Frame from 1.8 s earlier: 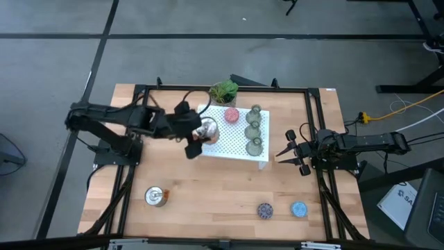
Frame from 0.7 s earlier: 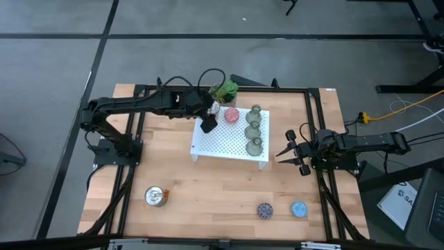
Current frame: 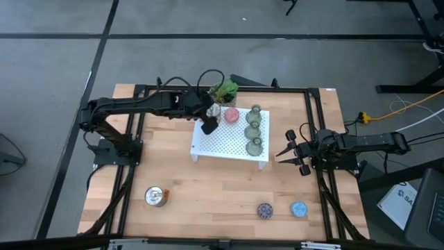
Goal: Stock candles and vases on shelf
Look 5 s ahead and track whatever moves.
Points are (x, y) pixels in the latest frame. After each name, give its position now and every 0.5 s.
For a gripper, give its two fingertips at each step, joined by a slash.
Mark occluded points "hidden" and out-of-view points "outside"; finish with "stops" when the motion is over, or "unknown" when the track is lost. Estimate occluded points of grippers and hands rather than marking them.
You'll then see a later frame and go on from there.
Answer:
robot's left gripper: (207, 105)/(217, 119) (204, 102)/(215, 116) (192, 111)/(201, 127) (168, 142)/(178, 158) (147, 170)/(160, 182) (147, 184)/(160, 196) (151, 189)/(162, 201) (151, 189)/(159, 203) (147, 193)/(154, 209) (145, 187)/(152, 203) (150, 188)/(157, 202)

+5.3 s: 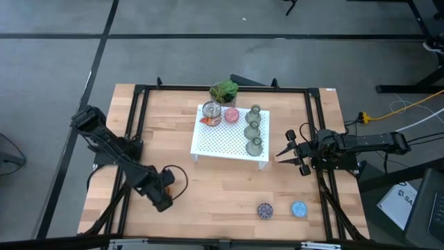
silver-lidded glass jar candle with orange tag: (159, 193) (171, 188) (174, 191) (172, 194) (172, 195) (172, 195) (172, 195) (172, 196) (173, 197) (174, 196) (177, 194)
robot's left gripper: (160, 185)/(166, 199) (176, 182)/(182, 196) (180, 183)/(186, 197) (176, 186)/(184, 201) (170, 180)/(177, 197) (166, 183)/(173, 201) (166, 182)/(174, 199) (169, 187)/(176, 204) (170, 189)/(175, 206) (173, 188)/(178, 203) (175, 188)/(181, 204)

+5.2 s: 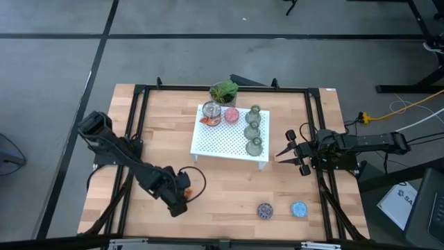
silver-lidded glass jar candle with orange tag: (178, 194) (192, 183) (205, 154) (212, 137) (208, 133) (205, 136) (204, 134) stops
robot's left gripper: (178, 186)/(184, 202) (193, 178)/(197, 195) (207, 145)/(212, 163) (208, 128)/(218, 141) (204, 129)/(212, 143) (204, 132)/(209, 148) (205, 128)/(208, 145) (206, 130)/(208, 148) (207, 126)/(209, 144) (206, 125)/(209, 144) (208, 116)/(212, 135)

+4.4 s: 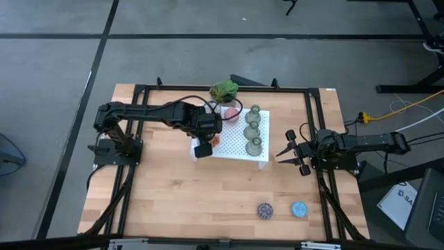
robot's left gripper: (207, 127)/(209, 145) (207, 118)/(211, 137) (216, 108)/(221, 130) (235, 138)/(237, 162) (257, 170)/(258, 192) (272, 186)/(277, 208) (271, 193)/(273, 214) (268, 201)/(269, 222) (267, 198)/(270, 218) (267, 196)/(269, 214) (266, 200)/(268, 214)

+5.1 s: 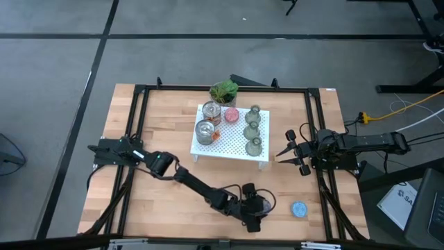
purple patterned candle tin: (264, 207) (263, 204) (256, 195) (244, 173) (235, 158) (232, 146) (231, 144) (229, 143) stops
robot's left gripper: (265, 200)/(267, 214) (265, 196)/(268, 210) (257, 186)/(262, 200) (242, 163)/(251, 176) (230, 148)/(240, 159) (227, 138)/(238, 147) (226, 137)/(238, 146) (225, 134)/(239, 145) (228, 145)/(239, 157) (229, 165)/(230, 170) (226, 155)/(226, 155)

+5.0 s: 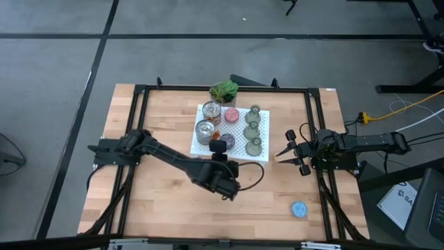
purple patterned candle tin: (227, 141) (228, 140) (231, 134) (232, 132) stops
robot's left gripper: (226, 155)/(226, 155) (222, 146)/(222, 146) (222, 137)/(222, 137) (231, 146)/(231, 146) (233, 137)/(233, 137) (245, 153)/(245, 154) (261, 158)/(263, 166) (253, 163)/(255, 177) (245, 179)/(246, 192) (242, 196)/(240, 210) (243, 189)/(242, 203)

